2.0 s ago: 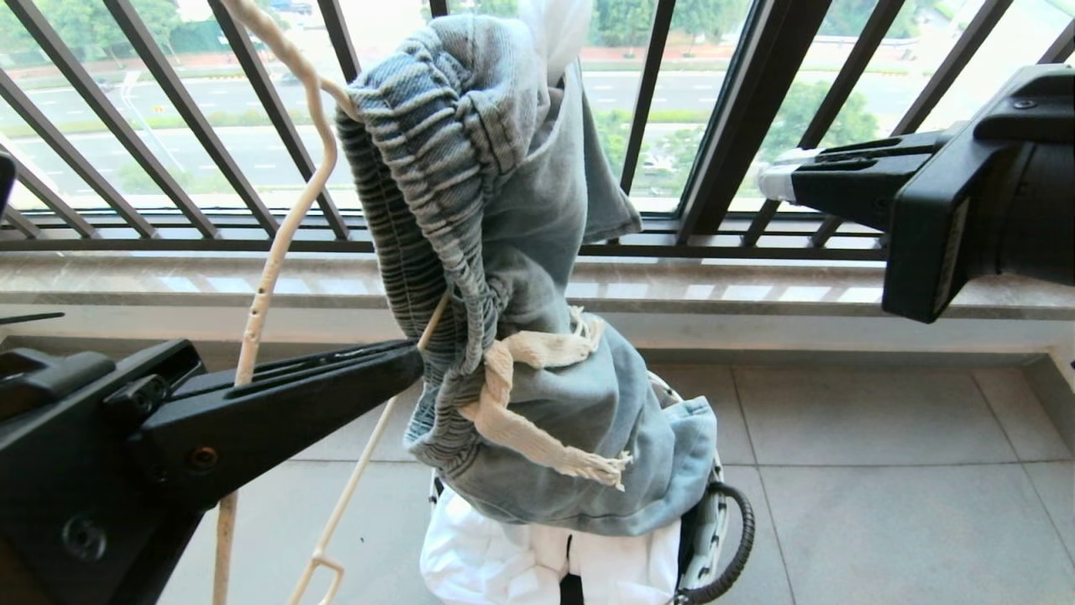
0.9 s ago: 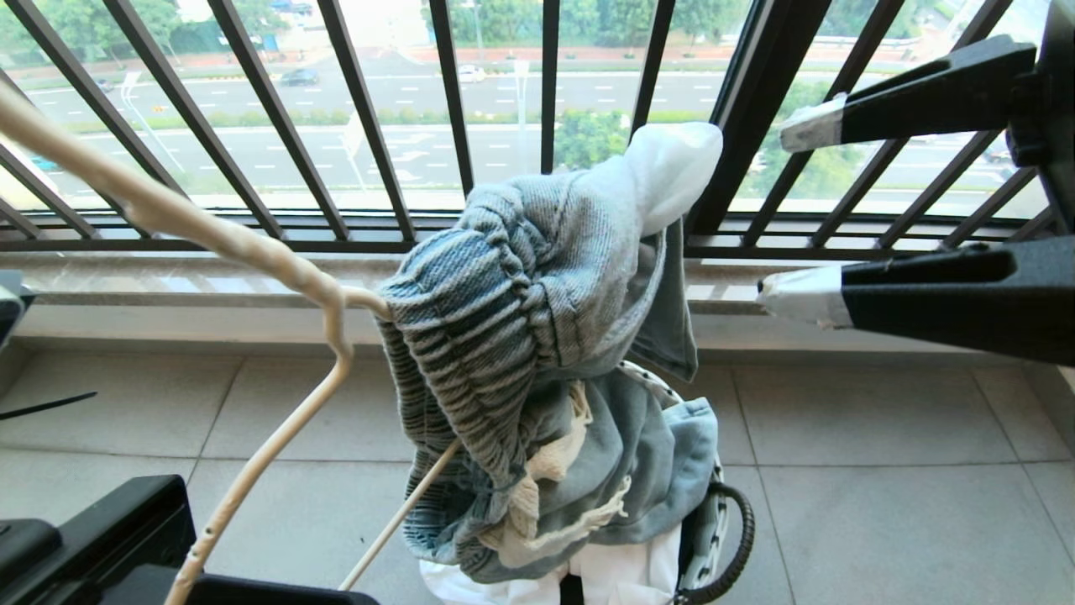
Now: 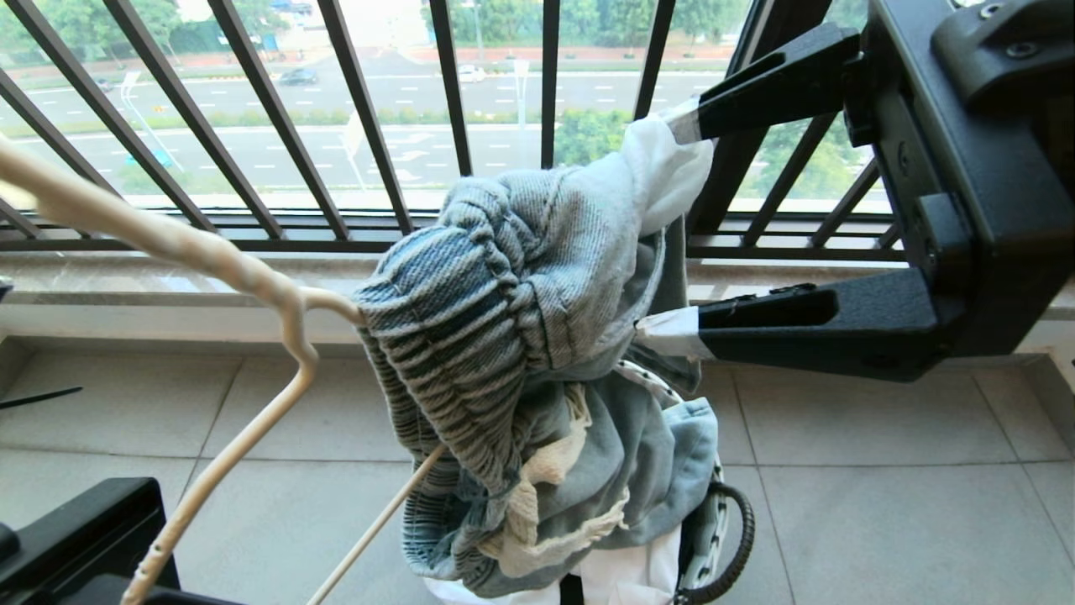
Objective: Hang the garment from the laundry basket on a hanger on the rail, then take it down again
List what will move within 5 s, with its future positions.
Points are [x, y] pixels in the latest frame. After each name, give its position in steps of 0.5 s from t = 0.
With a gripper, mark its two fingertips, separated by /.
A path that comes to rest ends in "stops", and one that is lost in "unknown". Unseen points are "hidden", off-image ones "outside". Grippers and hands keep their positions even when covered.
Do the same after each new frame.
light blue denim shorts: [537, 353] [537, 357] [537, 362] [537, 366] [541, 387] [541, 394] [548, 407] [558, 412] [595, 394] [664, 358] [739, 323]
cream wire hanger: [319, 378] [319, 376] [319, 373] [319, 370] [328, 378] [328, 383] [339, 386] [352, 395] [384, 372] [470, 303] [588, 210]
robot's left gripper: outside outside outside outside outside outside outside outside [323, 478]/outside [126, 152]/outside [27, 98]/outside
robot's right gripper: [648, 346]/[656, 140] [592, 290]/[610, 91] [616, 403]/[589, 164] [534, 417]/[521, 187] [498, 489]/[484, 247] [465, 498]/[459, 269] [462, 404]/[459, 332] [475, 390]/[473, 352] [517, 391]/[513, 352] [638, 316]/[633, 287] [713, 251]/[709, 231]

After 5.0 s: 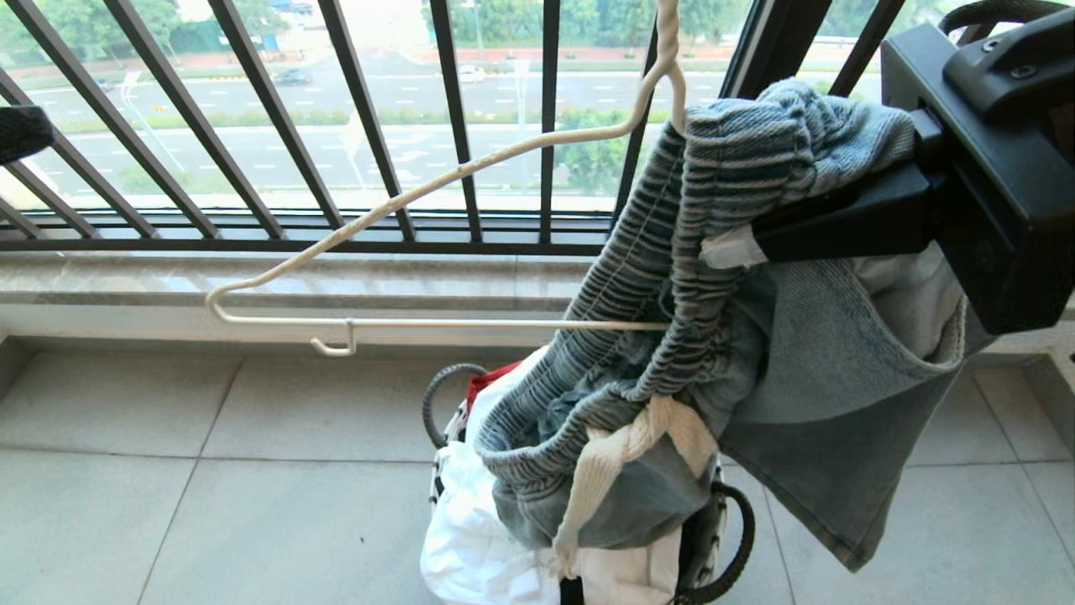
light blue denim shorts: [739, 323] [804, 309] [823, 277] [829, 252] [841, 244] [845, 250] [837, 261] [828, 264] [818, 268] stops
cream wire hanger: [588, 210] [692, 160] [739, 92] [739, 36] [748, 17] [739, 23] [706, 34] [678, 38] [650, 41] [638, 39] [638, 35]
robot's left gripper: [27, 98]/outside [246, 316]/[249, 315] [435, 346]/[438, 345] [451, 364]/[469, 357] [445, 361]/[502, 326] [464, 361]/[520, 304] [461, 346]/[513, 282] [469, 370]/[528, 317] [474, 381]/[535, 331] [478, 417]/[550, 376] [482, 431]/[559, 394]
robot's right gripper: [713, 251]/[709, 231] [794, 206]/[792, 188] [845, 155]/[842, 139] [886, 29]/[885, 20] outside outside [916, 38]/[906, 27] outside [897, 11]/outside outside outside

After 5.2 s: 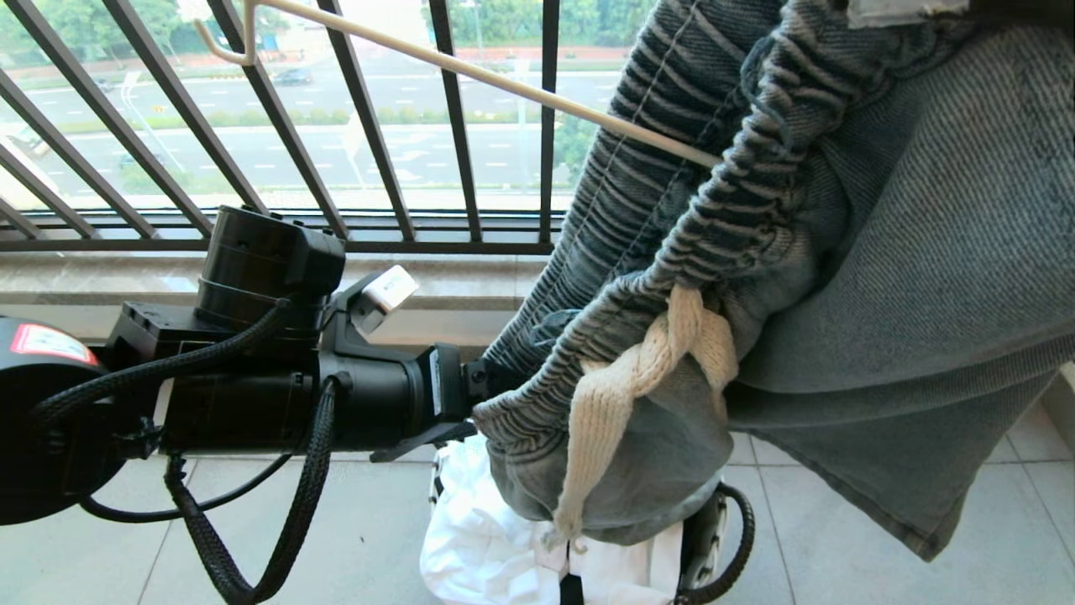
light blue denim shorts: [815, 261] [794, 285] [773, 309] [750, 331] [716, 350] [665, 384] [572, 337] [512, 283] [526, 299] [576, 315] [603, 311]
cream wire hanger: [638, 34] [671, 73] [704, 112] [732, 153] [731, 209] [667, 285] [599, 256] [563, 210] [572, 231] [605, 248] [623, 247]
robot's left gripper: [481, 428]/[554, 392] [469, 384]/[491, 371] [399, 320]/[404, 316] [364, 289]/[369, 285] [336, 265]/[341, 260] [314, 242]/[318, 237] [253, 180]/[257, 173] outside [302, 61]/[306, 50] [418, 110]/[427, 103] [455, 73]/[465, 68]
robot's right gripper: outside outside [861, 136]/[857, 120] [824, 248]/[822, 230] [820, 308]/[816, 288] [748, 381]/[747, 362] [664, 352]/[665, 336] [642, 289]/[646, 275] [642, 323]/[648, 311] [688, 354]/[693, 341] [665, 344]/[671, 333]

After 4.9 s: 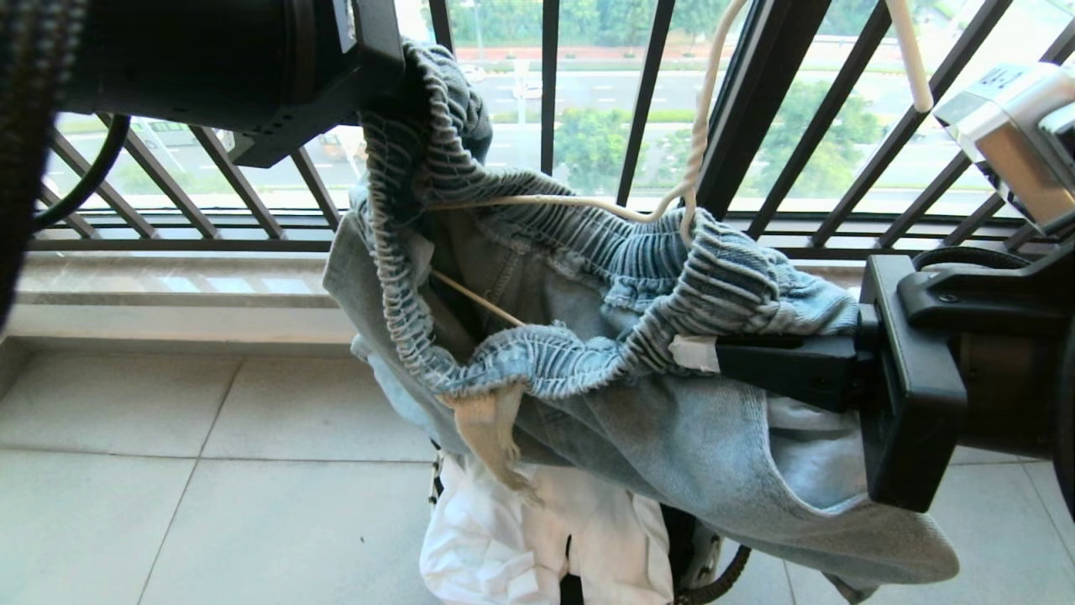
light blue denim shorts: [613, 328] [582, 277] [562, 254] [546, 244] [560, 251] [572, 253] [558, 240] [547, 230] [536, 220] [564, 198] [540, 212]
cream wire hanger: [630, 261] [610, 209] [600, 175] [593, 175] [596, 179] [593, 169] [581, 148] [565, 118] [548, 88] [553, 32] [523, 30]
robot's left gripper: [463, 99]/[473, 94] outside outside outside outside outside outside outside outside outside outside
robot's right gripper: [680, 354]/[685, 343] [645, 316]/[651, 306] [632, 274]/[641, 267] [636, 268]/[645, 262] [623, 269]/[632, 262] [610, 270]/[619, 264] [601, 225]/[610, 222] [552, 229]/[562, 227] [539, 215]/[548, 213] [617, 105]/[624, 109] [581, 127]/[590, 129]

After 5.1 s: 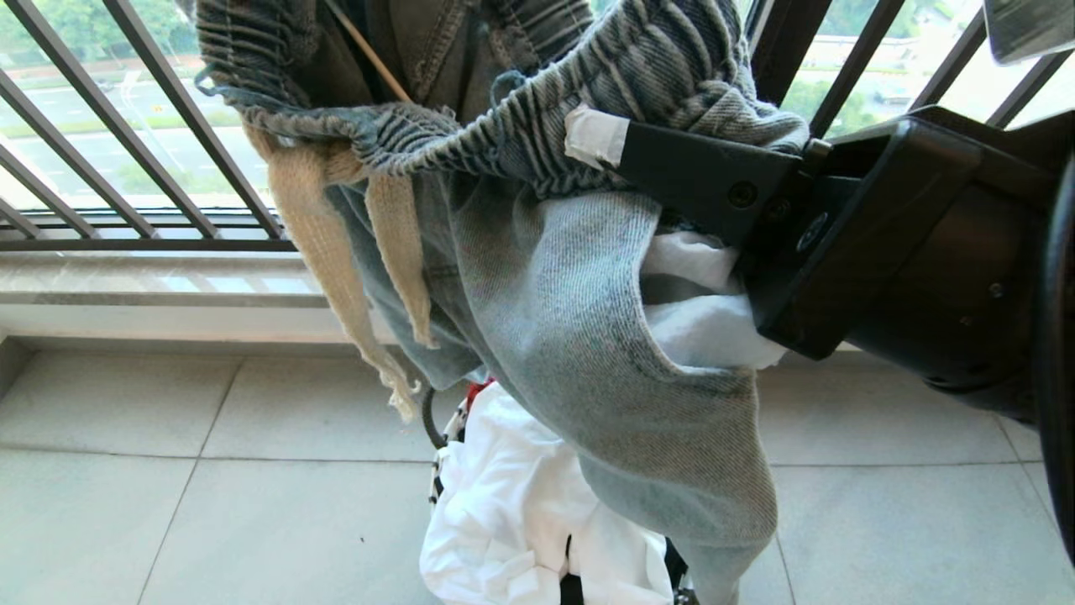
light blue denim shorts: [529, 218] [526, 218] [543, 241] [582, 277] [591, 277] [597, 275] [601, 273] [602, 276] [608, 277] [621, 290] [623, 299]
cream wire hanger: [512, 34] [512, 37] [531, 51] [566, 74] [574, 71] [580, 64] [584, 59] [585, 58] [588, 54] stops
robot's right gripper: [571, 139]/[580, 141] [561, 155]/[570, 155] [559, 154]/[569, 154] [553, 161]/[563, 162] [557, 156]/[567, 157] [561, 151]/[571, 152] [569, 141]/[578, 142] [568, 144]/[577, 145] [577, 134]/[586, 136] [591, 116]/[599, 119] [593, 115]/[601, 118]

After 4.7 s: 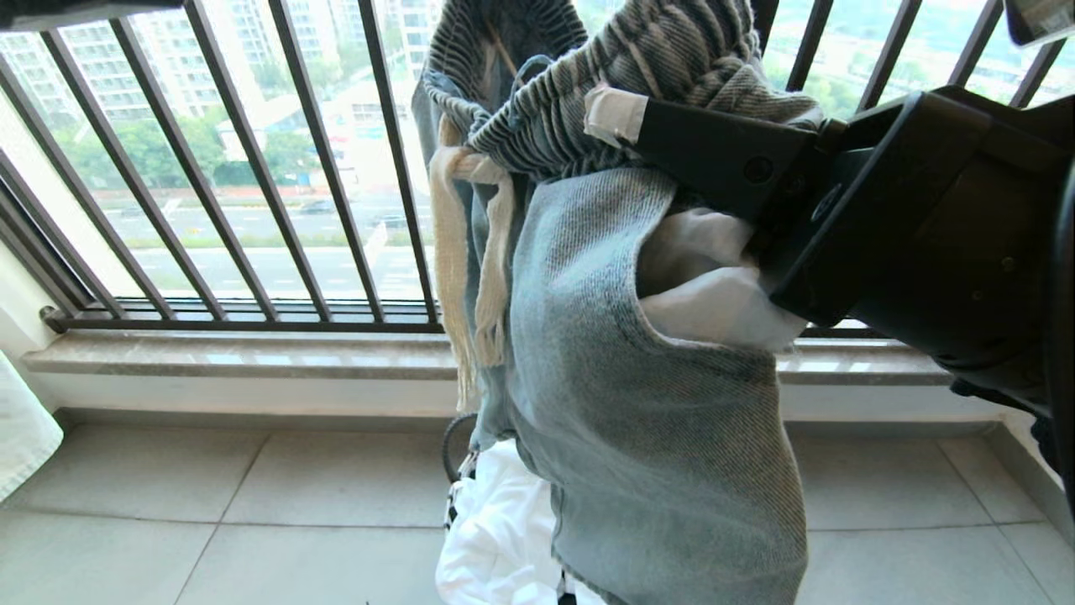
light blue denim shorts: [625, 294] [622, 302] [619, 310] [616, 325] [614, 340] [613, 348] [613, 352] [606, 348] [597, 342] [586, 335] [554, 317]
cream wire hanger: [596, 47] [592, 49] [588, 50] [588, 85] [588, 124] [591, 138] [595, 142] [594, 145] [591, 148] [587, 151] [569, 146]
robot's left gripper: outside outside outside outside outside [264, 7]/[335, 25] [266, 23]/[380, 57] [281, 22]/[371, 48] outside outside outside
robot's right gripper: [592, 116]/[600, 119] [593, 115]/[601, 118] [594, 114]/[602, 118] [595, 136]/[603, 138] [608, 195]/[615, 193] [604, 225]/[611, 220] [622, 238]/[627, 231] [645, 225]/[648, 218] [638, 235]/[642, 227] [602, 257]/[608, 249] [583, 233]/[591, 228]

